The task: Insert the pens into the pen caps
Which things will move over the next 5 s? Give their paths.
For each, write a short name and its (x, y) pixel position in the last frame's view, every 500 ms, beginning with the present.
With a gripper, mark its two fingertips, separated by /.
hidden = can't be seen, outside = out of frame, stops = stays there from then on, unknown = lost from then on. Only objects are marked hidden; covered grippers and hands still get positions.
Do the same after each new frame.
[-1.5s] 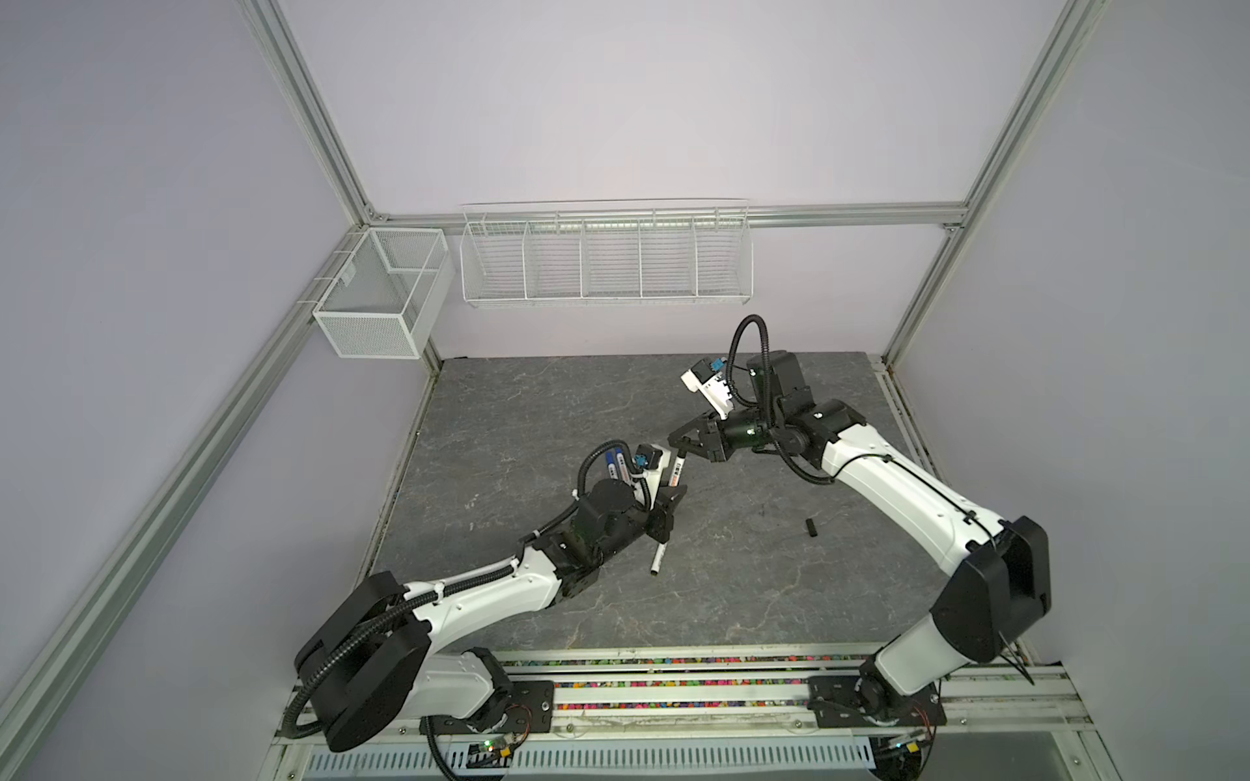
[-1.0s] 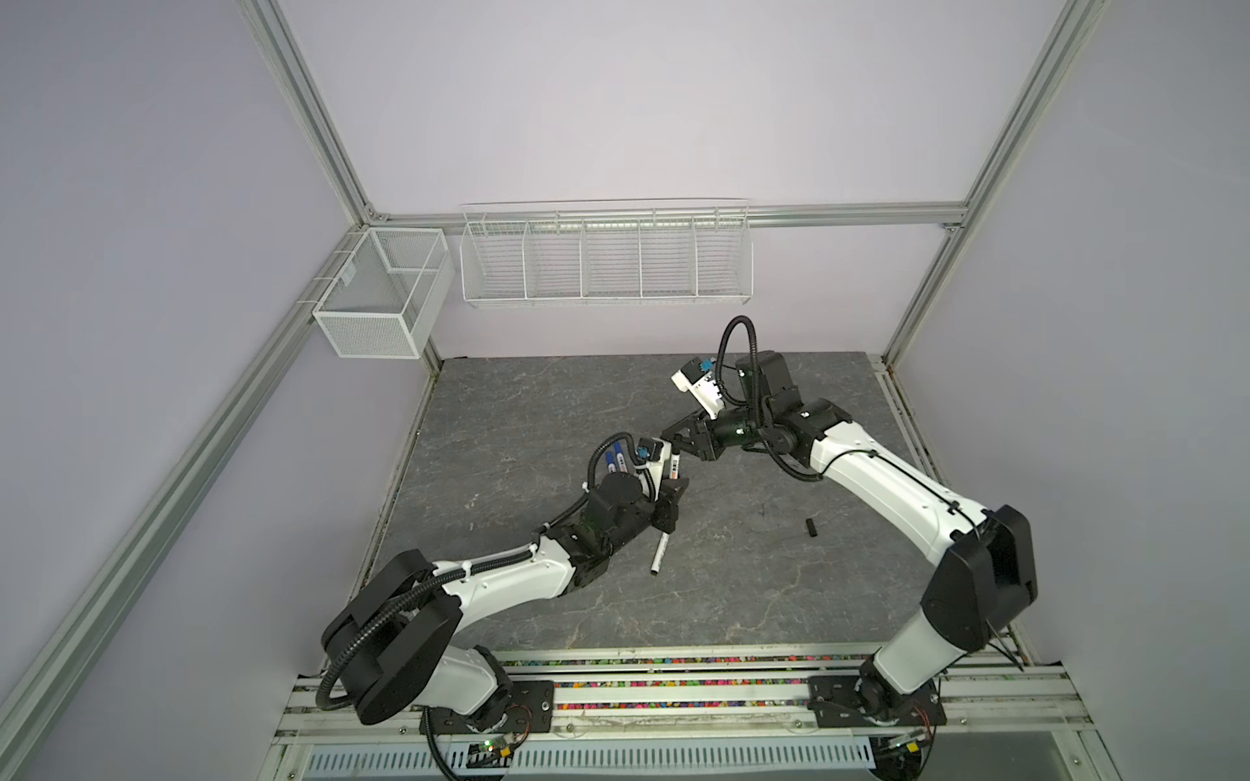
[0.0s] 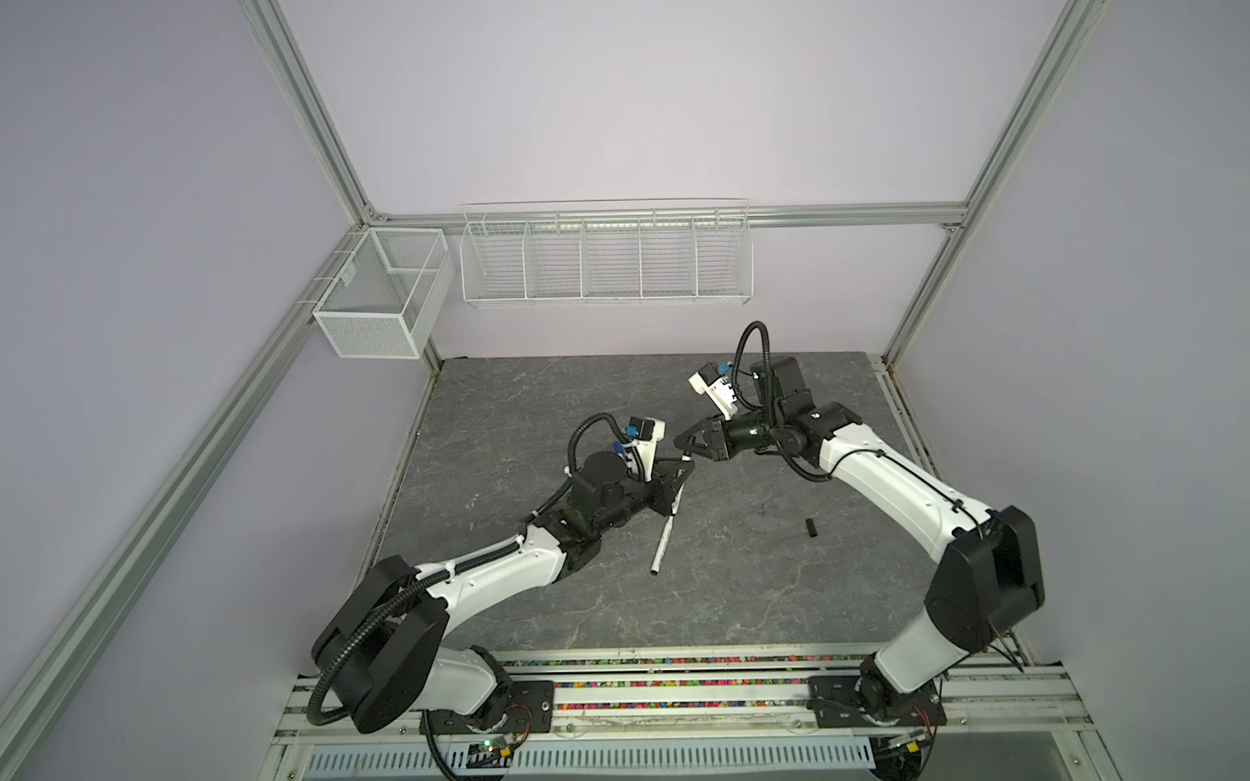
white marker with black cap: (680, 480) (668, 480) (657, 480) (654, 479) (654, 478) (654, 478) (654, 478) hidden hidden hidden hidden
white marker pen: (662, 545) (662, 545) (662, 545) (662, 545) (662, 545) (662, 545) hidden hidden (711, 463) stops
robot's left gripper: (686, 460)/(691, 462) (684, 462)/(689, 464) (658, 472)/(662, 472) (650, 463)/(660, 462) (636, 467)/(653, 466) (646, 517)/(672, 524) (652, 550)/(665, 556) (678, 536)/(681, 537) (710, 476)/(712, 477) (708, 472)/(726, 480) (722, 475)/(726, 477)
robot's right gripper: (675, 446)/(678, 445) (674, 454)/(689, 453) (721, 402)/(742, 402) (722, 428)/(745, 430) (727, 432)/(750, 434) (728, 435)/(751, 436) (730, 438)/(752, 440) (729, 452)/(753, 454) (709, 455)/(727, 455) (707, 451)/(711, 451) (707, 451)/(711, 451)

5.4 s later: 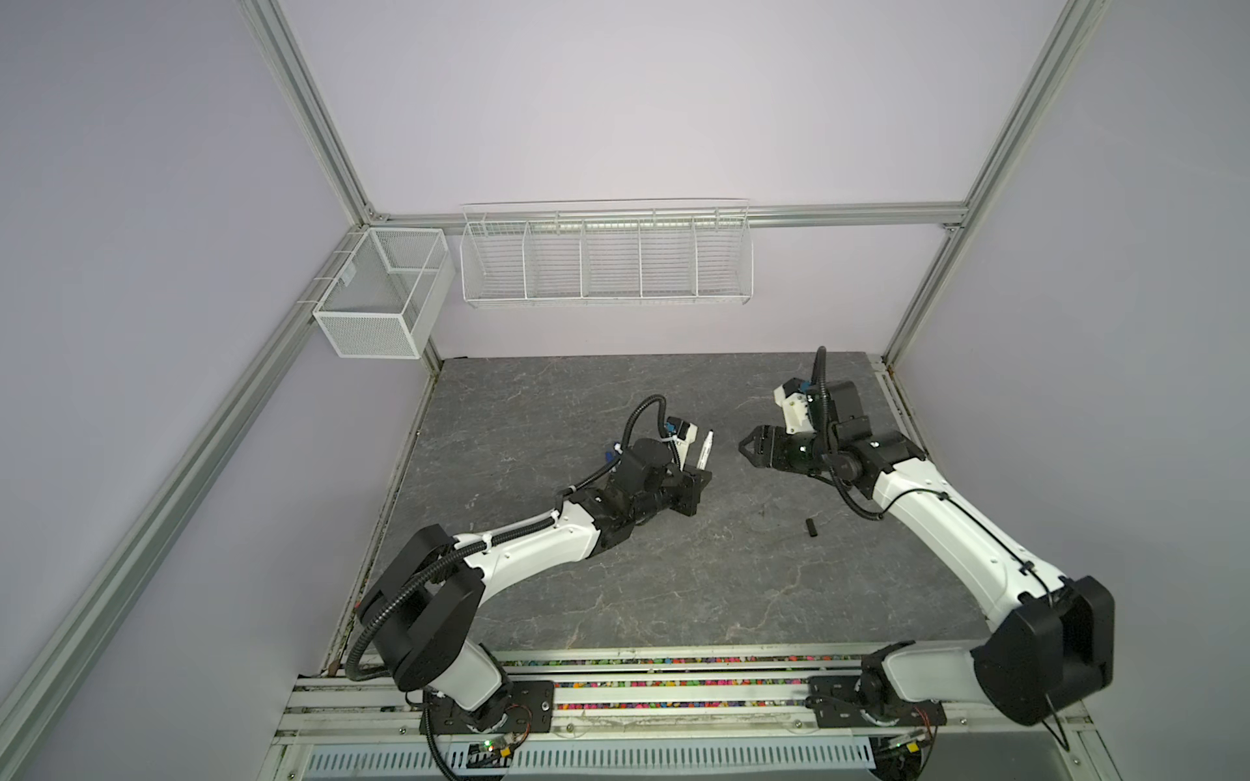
white marker pen: (703, 461) (685, 464) (678, 467) (678, 467) (680, 471) (682, 476) (703, 485) stops
black pen cap: (810, 527) (808, 528) (801, 531) (785, 535) (777, 539) (769, 523) (732, 446) (723, 437) stops
robot's left gripper: (704, 476)/(709, 477) (686, 478)/(691, 479) (679, 481)/(684, 482) (679, 481)/(683, 482) (679, 487)/(684, 489) (681, 492)/(686, 494) (705, 502)/(710, 505) (708, 497)/(713, 499) stops
robot's right gripper: (740, 446)/(769, 451) (788, 512)/(820, 517) (792, 518)/(804, 520) (781, 508)/(798, 512) (767, 535)/(787, 535) (765, 516)/(769, 516) (728, 422)/(731, 422) (720, 428)/(723, 428) (718, 431)/(721, 432) stops

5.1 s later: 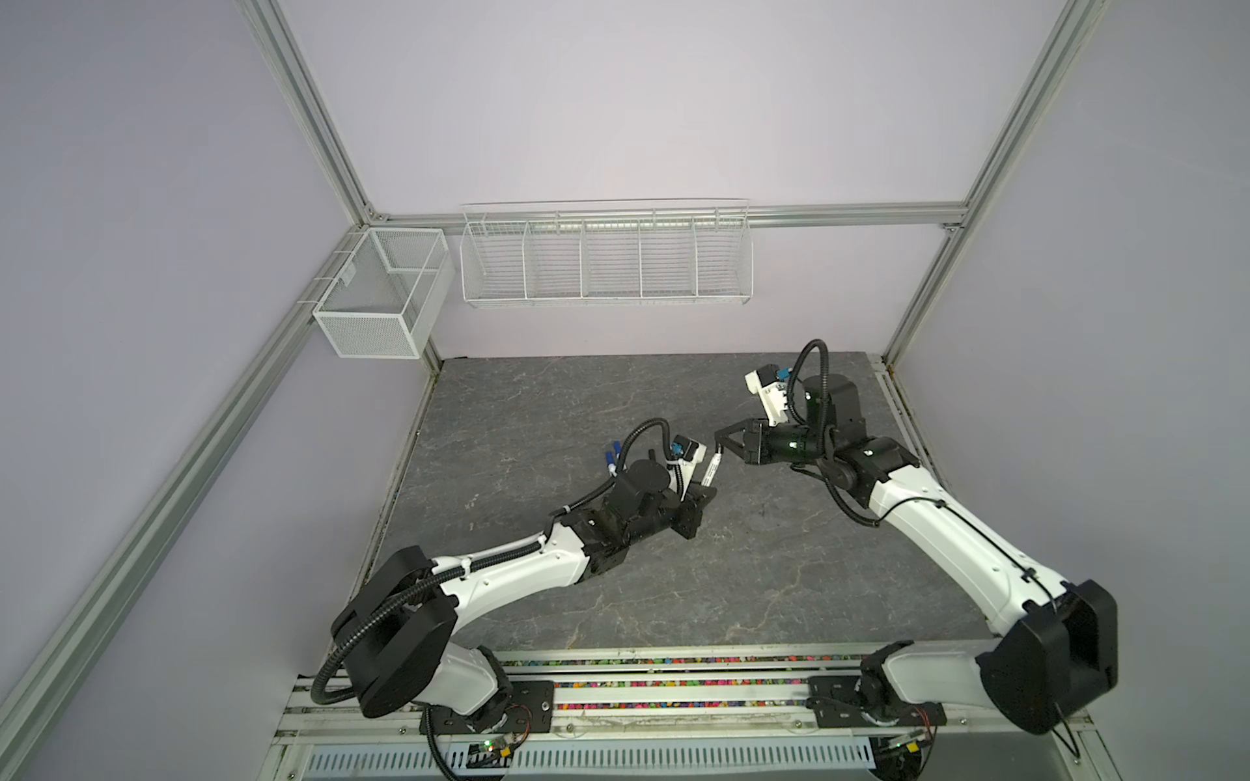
robot's left gripper: (708, 489)/(713, 491) (708, 475)/(712, 477) (706, 470)/(710, 474) (716, 463)/(720, 467) (720, 453)/(724, 457) (718, 457)/(722, 461) (715, 448)/(720, 452) (713, 445)/(718, 449) (718, 454)/(723, 458) stops
robot's right gripper: (716, 435)/(718, 435) (713, 427)/(715, 427) (711, 429)/(713, 428) (719, 431)/(721, 429) (724, 428)/(727, 425) (726, 436)/(728, 433) (720, 463)/(731, 449) (721, 445)/(735, 428) (689, 415)/(702, 402) (692, 425)/(695, 422) (688, 412)/(691, 410)

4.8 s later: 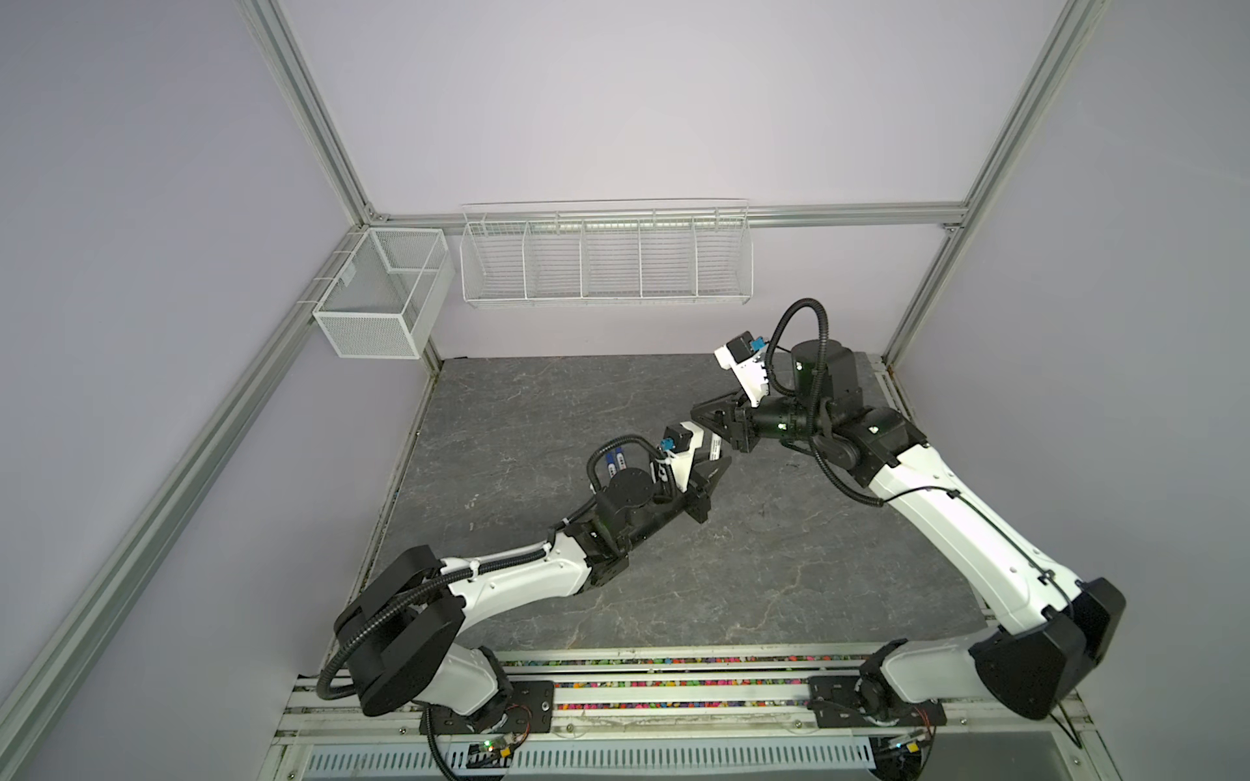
white marker pen: (711, 457) (703, 451) (705, 453) (707, 451) (707, 448) (707, 451) (686, 464) (652, 483) (597, 499) (613, 490) (611, 490)
black pen cap: (717, 424) (709, 418) (721, 422) (715, 424) (717, 423) (717, 427) (692, 439) (653, 456) (587, 470) (605, 465) (603, 465)
robot's left gripper: (723, 454)/(728, 458) (711, 448)/(716, 451) (705, 450)/(710, 453) (709, 449)/(713, 452) (714, 437)/(718, 440) (713, 443)/(717, 446) (700, 451)/(704, 453) (654, 478)/(658, 478) (593, 495)/(597, 493) (595, 490)/(609, 482) (552, 462)/(571, 453)
robot's right gripper: (691, 416)/(694, 413) (684, 412)/(687, 410) (701, 414)/(703, 414) (692, 419)/(695, 417) (695, 417)/(697, 416) (694, 424)/(697, 423) (696, 443)/(705, 443) (718, 415)/(737, 418) (719, 428)/(741, 433) (722, 434)/(745, 438) (786, 435)/(823, 442)

